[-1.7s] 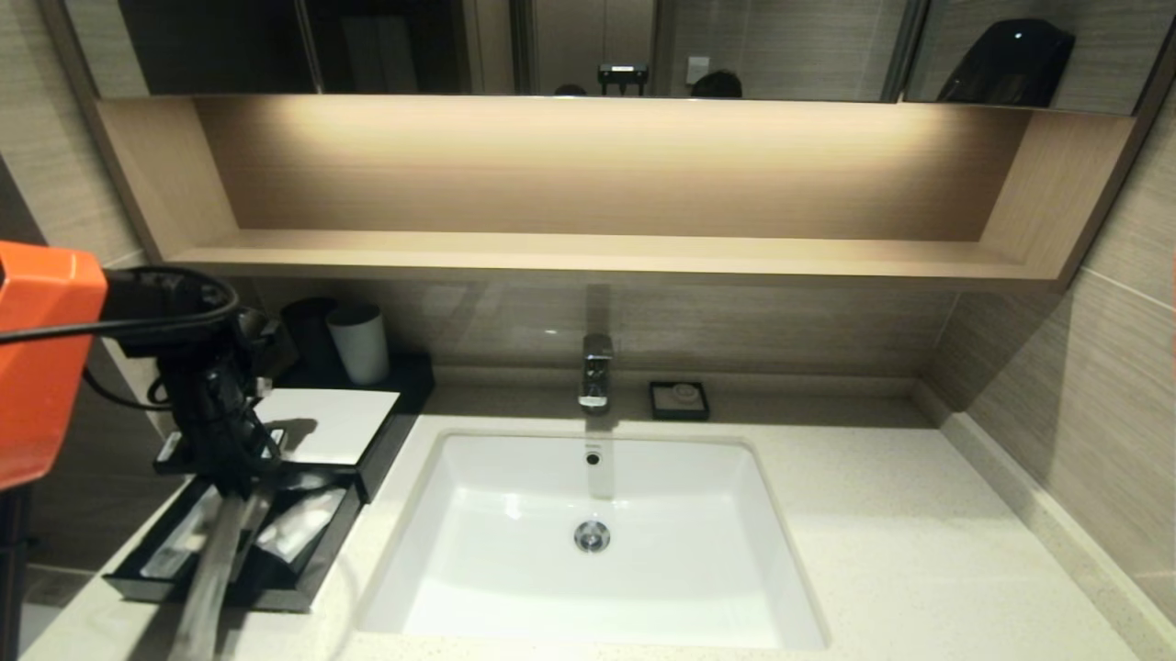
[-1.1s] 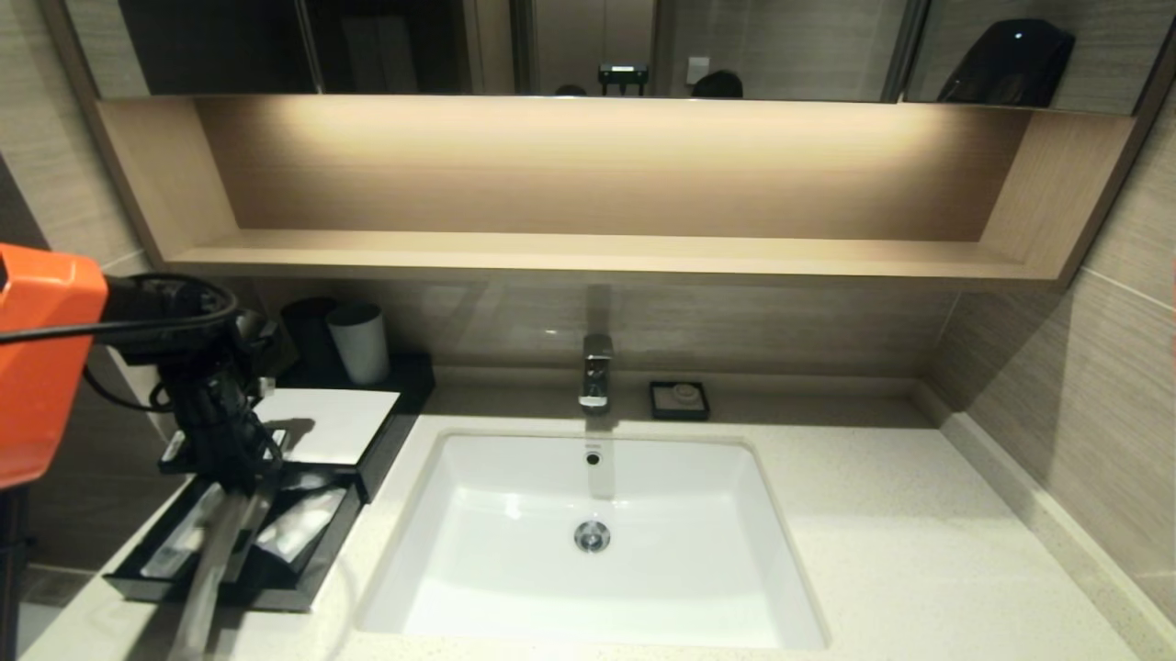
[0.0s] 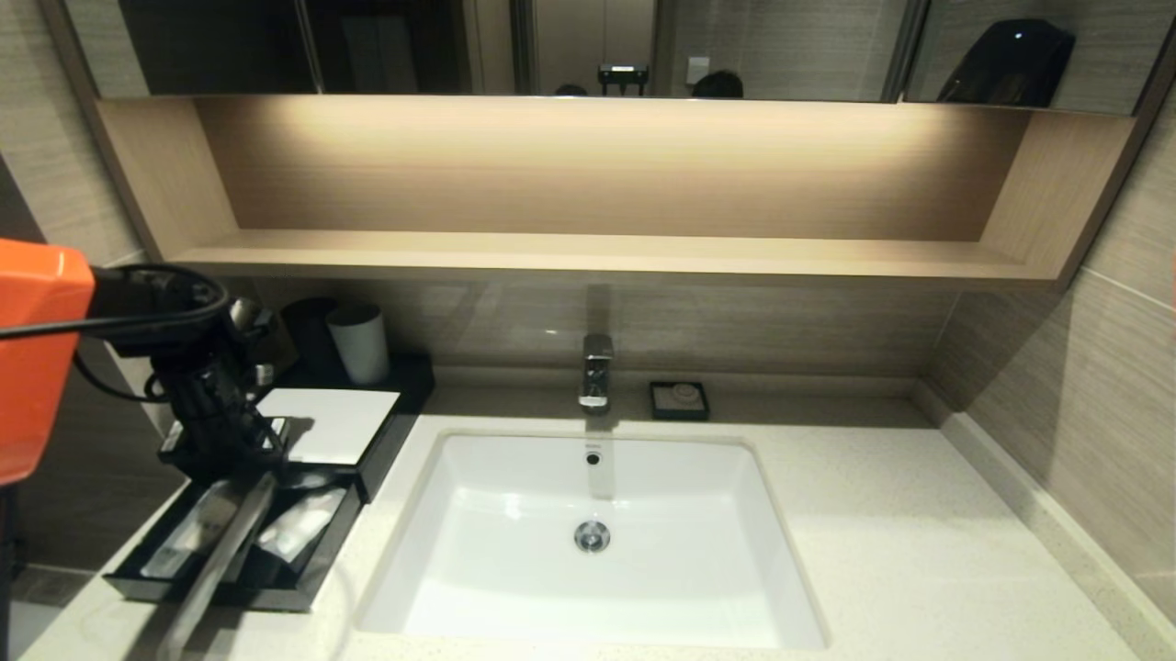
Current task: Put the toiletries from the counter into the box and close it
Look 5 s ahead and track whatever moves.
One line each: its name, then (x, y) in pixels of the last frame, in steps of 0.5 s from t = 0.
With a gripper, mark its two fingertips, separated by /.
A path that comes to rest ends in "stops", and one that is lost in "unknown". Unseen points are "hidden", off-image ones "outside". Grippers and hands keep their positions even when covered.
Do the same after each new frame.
long wrapped toothbrush packet: (217, 566) (217, 566) (217, 566) (217, 566) (217, 566) (217, 566) (217, 566) (218, 565) (220, 562) (225, 556) (232, 547)
robot's left gripper: (209, 484)/(282, 482) (202, 469)/(287, 466) (171, 457)/(272, 451) (129, 512)/(245, 493) (117, 602)/(166, 594) (137, 648)/(141, 648) outside outside outside outside (157, 649)/(160, 649)

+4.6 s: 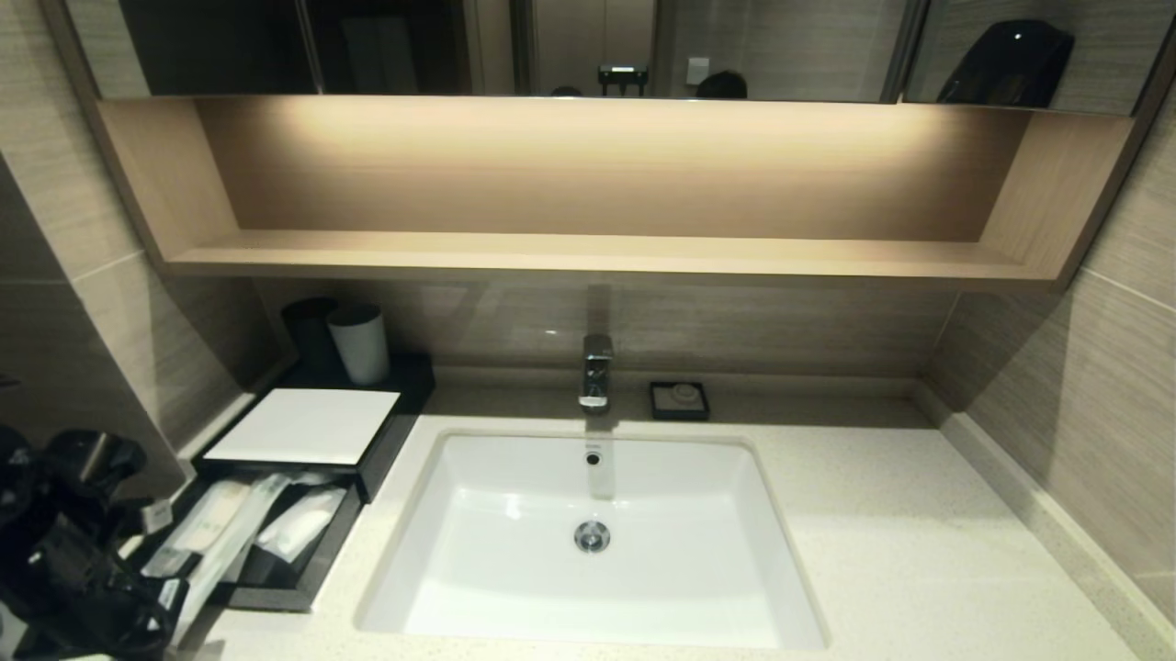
long wrapped toothbrush packet: (226, 555) (234, 546) (241, 537) stops
robot's left gripper: outside (160, 647)/(163, 646) (173, 622)/(175, 621) (177, 613)/(180, 613) (188, 599)/(191, 599) (192, 589)/(195, 588) (200, 581)/(203, 581) (217, 570)/(220, 570) (221, 562)/(224, 562) (217, 545)/(219, 544) (170, 567)/(173, 566)

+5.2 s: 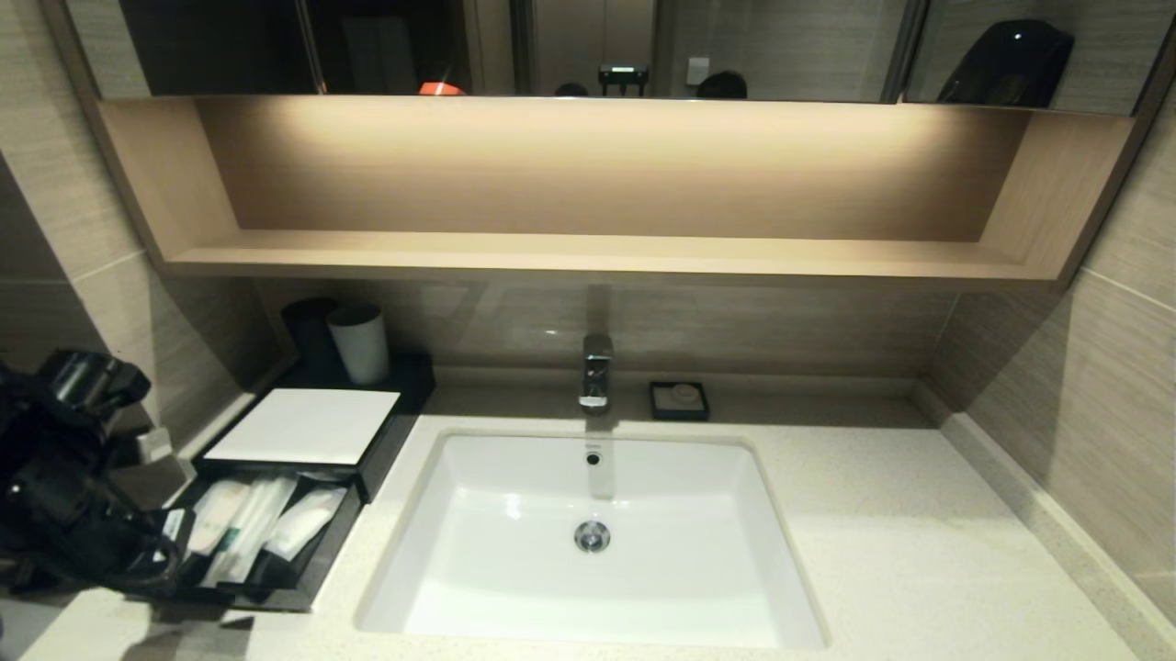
long wrapped toothbrush packet: (248, 531) (248, 531) (248, 531) (250, 531) (252, 530) (253, 529) (255, 526) (263, 512) (270, 500) (277, 489) (281, 483)
black box drawer: (244, 538) (244, 538) (244, 538) (244, 538) (244, 538) (244, 538) (248, 533) (256, 519) (263, 506) (271, 494) (279, 482)
robot's left gripper: (157, 594)/(161, 594) (147, 648)/(150, 648) (160, 653)/(163, 652) (177, 643)/(180, 642) (183, 633)/(186, 632) (191, 617)/(194, 617) (200, 603)/(203, 603) (208, 581)/(211, 581) (224, 564)/(227, 563) (237, 546)/(239, 546) (247, 537)/(249, 536)

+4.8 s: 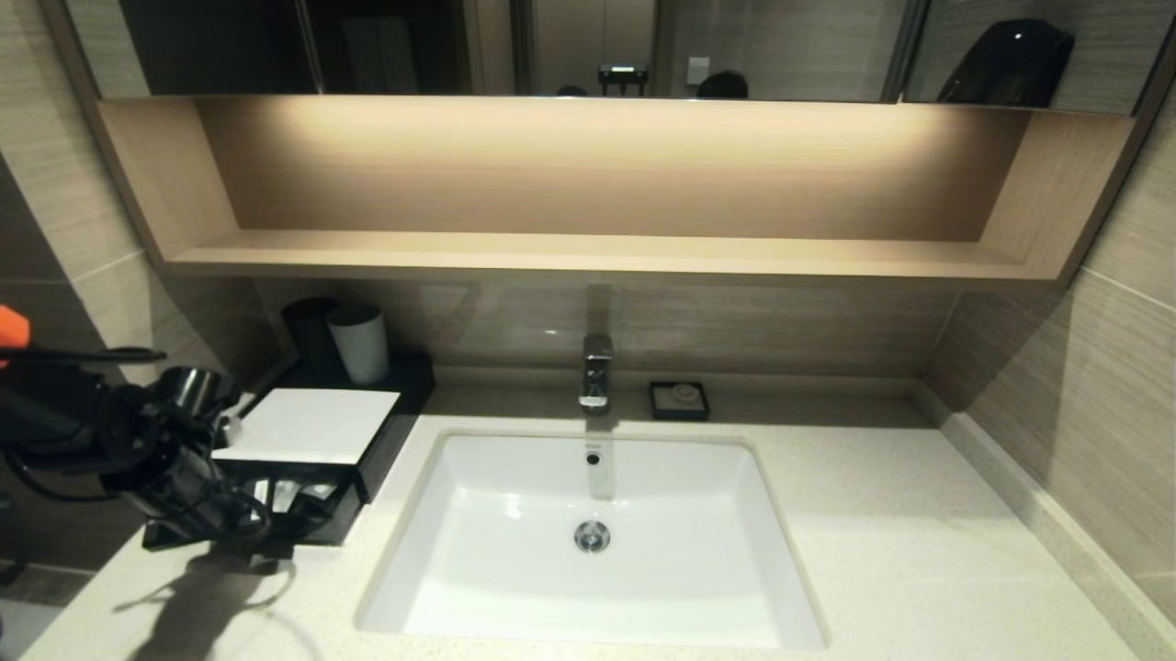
black box drawer: (276, 487) (284, 475) (292, 463) (300, 452) stops
robot's left gripper: (244, 542)/(247, 541) (254, 527)/(256, 526) (266, 511)/(268, 511) (271, 497)/(273, 497) (274, 492)/(276, 491) (266, 495)/(269, 495) (241, 521)/(243, 520) (206, 508)/(209, 508) (176, 487)/(179, 486) (121, 490)/(125, 490) (40, 559)/(44, 559)

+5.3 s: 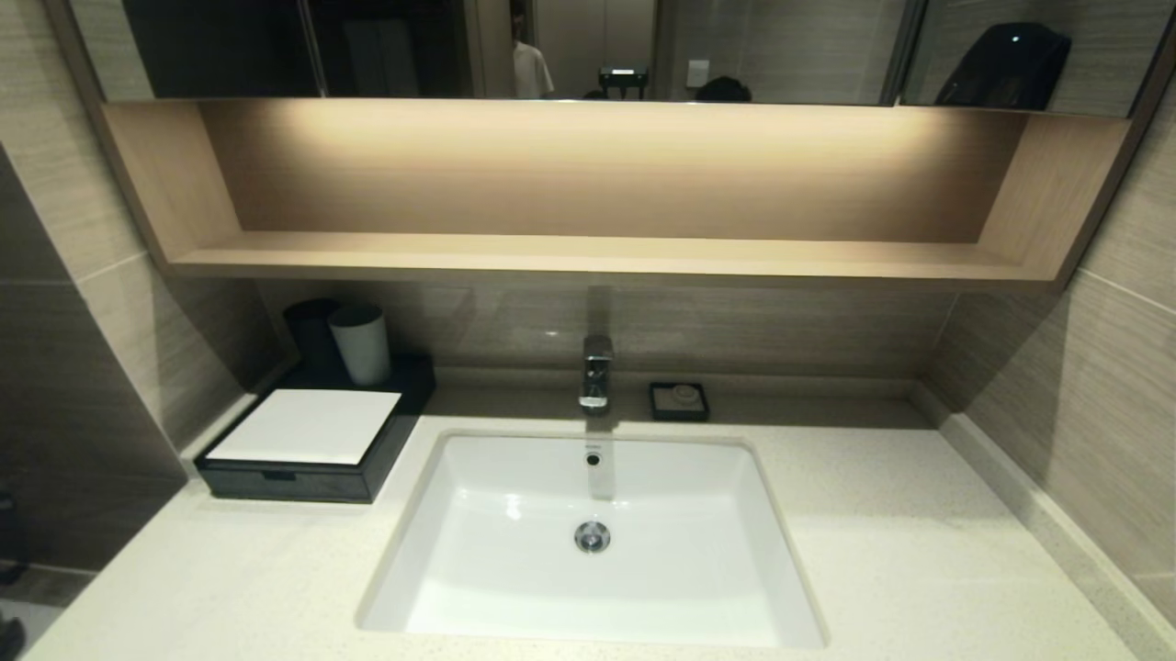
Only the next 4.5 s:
robot's left gripper: (13, 629)/(17, 629) outside outside outside outside outside stops

